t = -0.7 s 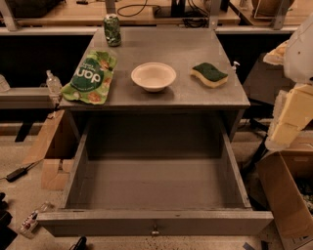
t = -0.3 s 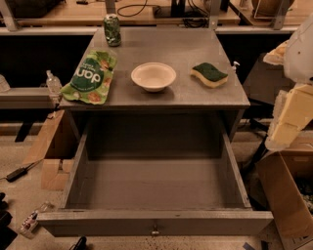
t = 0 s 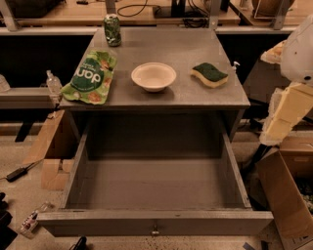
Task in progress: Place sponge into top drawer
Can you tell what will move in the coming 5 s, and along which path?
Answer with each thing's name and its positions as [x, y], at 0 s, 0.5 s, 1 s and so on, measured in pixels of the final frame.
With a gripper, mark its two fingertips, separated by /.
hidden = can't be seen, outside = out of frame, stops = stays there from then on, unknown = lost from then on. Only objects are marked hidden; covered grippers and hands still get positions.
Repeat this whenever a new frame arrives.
robot gripper: [267, 141]/[262, 58] [260, 117]/[274, 45] [254, 100]/[280, 35] [246, 87]/[276, 29] [229, 77]/[260, 27] [217, 68]/[249, 29] [207, 65]/[240, 36] [203, 70]/[235, 45] [199, 77]/[229, 54] [196, 83]/[220, 64] [196, 82]/[213, 68]

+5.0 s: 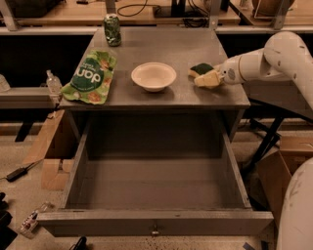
green and yellow sponge: [206, 76] [205, 75] [205, 68] [207, 61] [209, 86] [204, 119] [189, 145] [179, 150] [169, 156] [162, 160] [162, 162]
robot gripper: [196, 82]/[213, 68] [198, 80]/[211, 69] [199, 73]/[211, 61] [202, 69]/[214, 53] [205, 94]/[217, 78] [200, 126]/[212, 111] [186, 154]/[197, 137] [175, 159]/[186, 142] [165, 165]/[175, 146] [157, 170]/[168, 148] [156, 176]/[170, 146]

